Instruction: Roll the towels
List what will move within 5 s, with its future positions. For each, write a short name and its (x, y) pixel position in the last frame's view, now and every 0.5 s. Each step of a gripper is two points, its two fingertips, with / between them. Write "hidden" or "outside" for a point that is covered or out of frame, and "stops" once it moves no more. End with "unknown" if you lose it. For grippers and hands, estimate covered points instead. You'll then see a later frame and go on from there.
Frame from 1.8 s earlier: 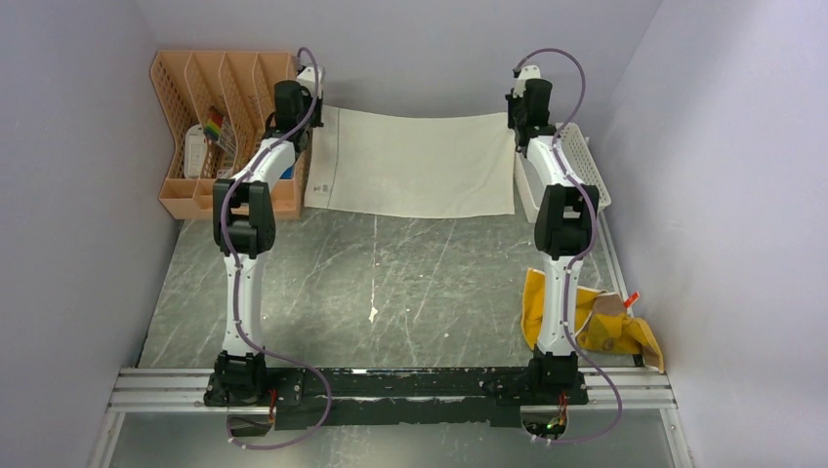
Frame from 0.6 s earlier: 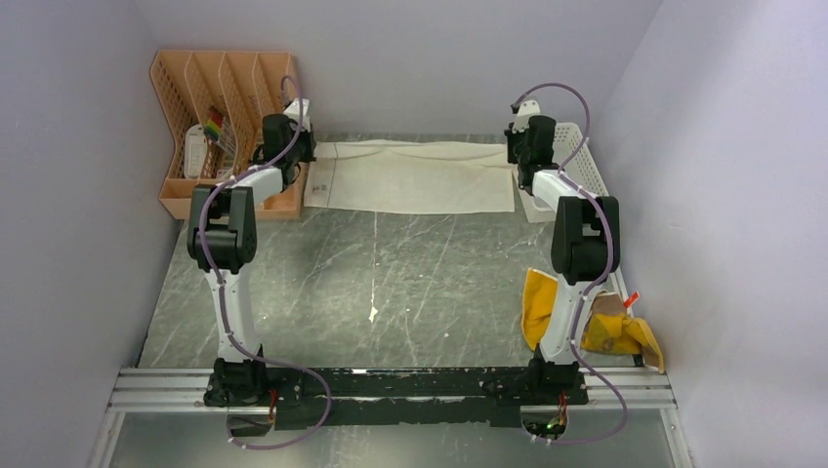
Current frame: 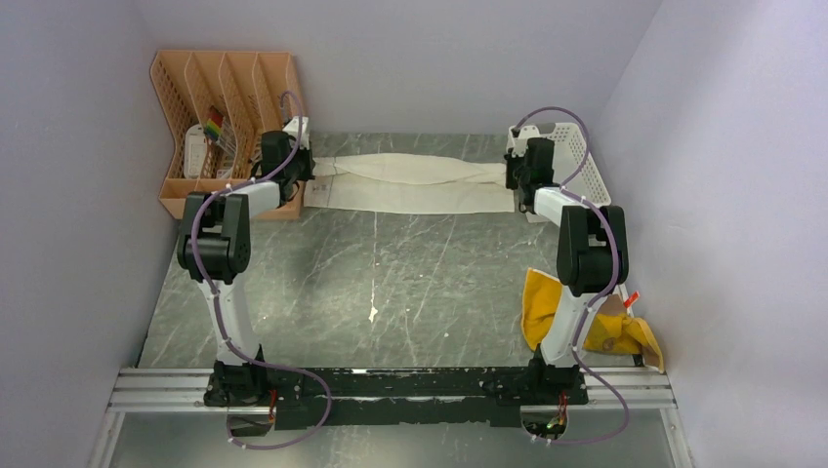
cream towel: (410, 184) (410, 185) (409, 187) (409, 188) (409, 189) (409, 189) (409, 190) (409, 195) (409, 200) (409, 205) (409, 210)
robot's left gripper: (313, 163)/(313, 163) (309, 164)/(309, 164) (304, 167)/(304, 167) (302, 170)/(302, 170) (302, 170)/(304, 170) (311, 171)/(331, 171) (343, 164)/(345, 164) (336, 197)/(336, 197) (334, 210)/(334, 210) (329, 233)/(329, 233) (327, 249)/(327, 249)
robot's right gripper: (509, 173)/(510, 172) (512, 180)/(513, 180) (515, 188)/(517, 188) (516, 190)/(518, 190) (515, 194)/(524, 196) (517, 176)/(540, 181) (468, 162)/(485, 163) (470, 198)/(480, 199) (472, 203)/(483, 207) (473, 214)/(484, 219) (475, 223)/(486, 227)

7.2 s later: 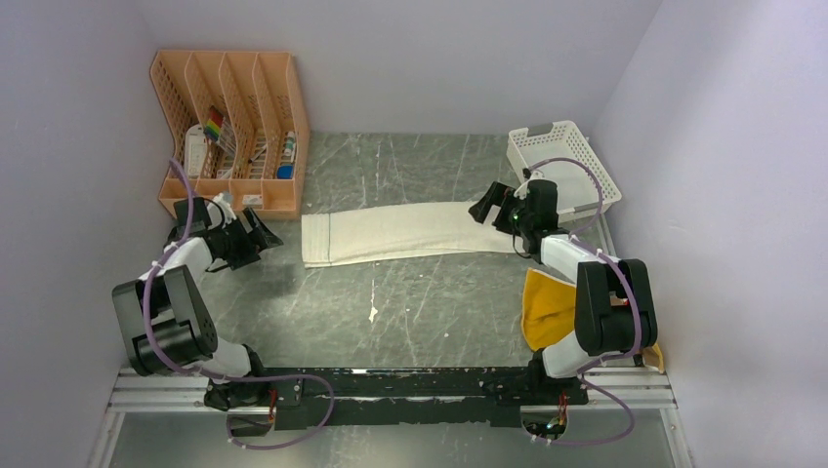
cream towel: (410, 231) (410, 231) (410, 231) (410, 231) (410, 231) (410, 231) (410, 231) (410, 231) (410, 231) (410, 231) (383, 237)
robot's left gripper: (259, 256)/(280, 242) (275, 257)/(292, 243) (297, 239)/(313, 229) (313, 239)/(324, 231) (310, 245)/(318, 238) (305, 251)/(313, 242) (311, 264)/(318, 253) (314, 260)/(318, 251) (304, 249)/(311, 239) (308, 248)/(309, 246) (290, 246)/(290, 246)

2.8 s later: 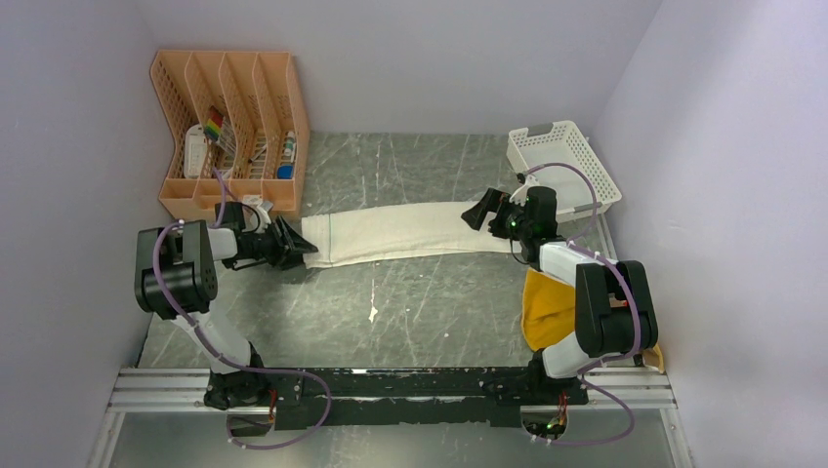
cream towel: (410, 231) (410, 231) (410, 231) (410, 231) (396, 234) (360, 241) (330, 247) (352, 243) (371, 239) (380, 239) (386, 240)
robot's left gripper: (310, 261)/(317, 251) (314, 262)/(319, 250) (306, 251)/(312, 241) (306, 249)/(311, 240) (301, 246)/(301, 246) (249, 255)/(249, 255) (210, 254)/(210, 254) (294, 234)/(294, 234) (385, 228)/(385, 228) (415, 226)/(415, 226) (427, 238)/(427, 238)

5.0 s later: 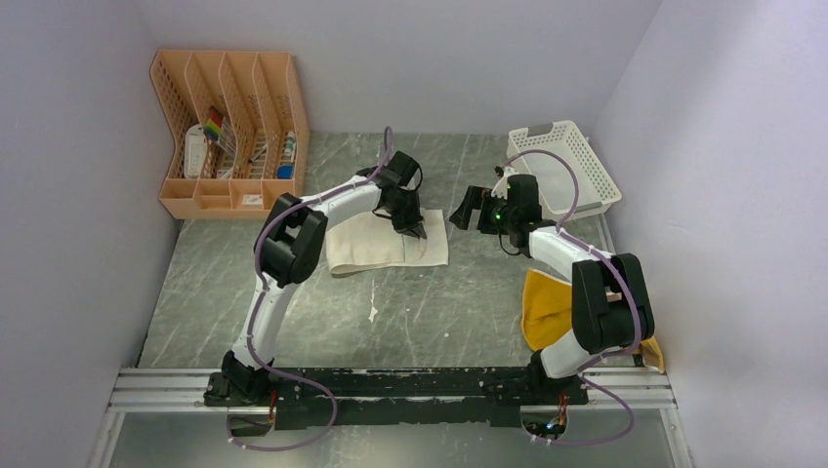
robot's left gripper: (427, 238)/(427, 238) (432, 233)/(432, 233) (441, 236)/(441, 236) (436, 238)/(454, 231) (377, 206)/(388, 198) (357, 228)/(362, 224) (339, 237)/(346, 232) (322, 235)/(337, 228) (326, 248)/(339, 241) (338, 254)/(341, 251) (348, 271)/(348, 271)
robot's right gripper: (451, 218)/(480, 222) (451, 218)/(480, 222) (451, 219)/(480, 223) (453, 222)/(483, 226) (453, 213)/(481, 216) (401, 221)/(423, 222) (399, 225)/(420, 226) (399, 211)/(422, 209) (419, 220)/(446, 219) (417, 240)/(443, 233) (407, 228)/(432, 220)

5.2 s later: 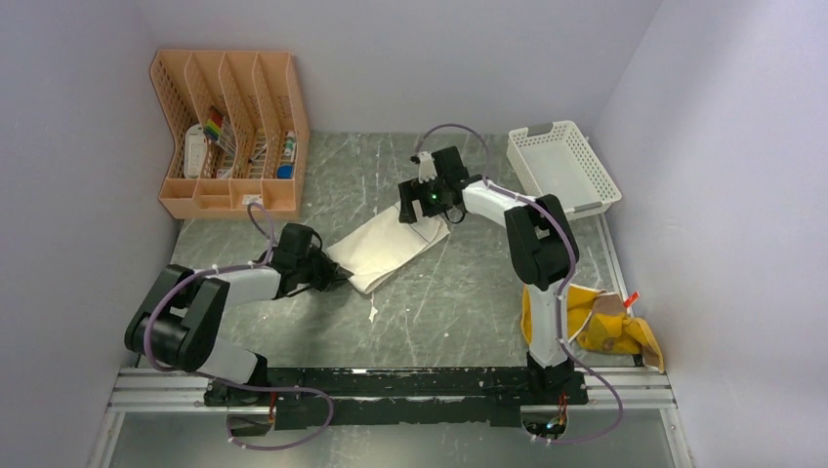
cream towel: (387, 246) (388, 238) (389, 230) stops
robot's left gripper: (351, 275)/(351, 275) (375, 276)/(382, 254) (348, 255)/(361, 226) (309, 252)/(327, 237) (329, 229)/(344, 223) (352, 227)/(352, 227) (361, 248)/(361, 248) (360, 250)/(360, 250) (355, 246)/(355, 246) (316, 235)/(316, 235) (306, 236)/(306, 236)
robot's right gripper: (401, 220)/(425, 211) (388, 207)/(407, 190) (415, 171)/(441, 155) (397, 221)/(428, 203) (358, 244)/(381, 226) (369, 260)/(373, 257) (381, 274)/(382, 273) (392, 274)/(393, 274) (394, 279)/(407, 269) (364, 275)/(378, 253) (370, 274)/(373, 268)

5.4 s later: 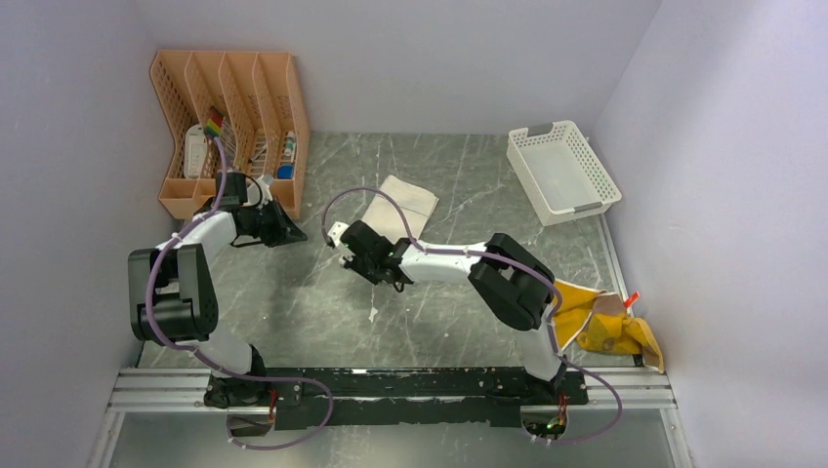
cream towel: (389, 230) (378, 251) (374, 257) stops
robot's left gripper: (305, 237)/(305, 237) (304, 243)/(304, 243) (309, 245)/(310, 244) (333, 270)/(335, 269) (347, 279)/(347, 279) (351, 284)/(351, 284) stops
robot's right gripper: (368, 271)/(369, 270) (352, 314)/(353, 313) (359, 297)/(360, 297) (362, 295)/(363, 295) (362, 295)/(363, 295) (362, 295)/(363, 295) (357, 294)/(365, 293) (381, 279)/(394, 268) (384, 303)/(396, 269) (375, 316)/(382, 277) (372, 312)/(379, 280)

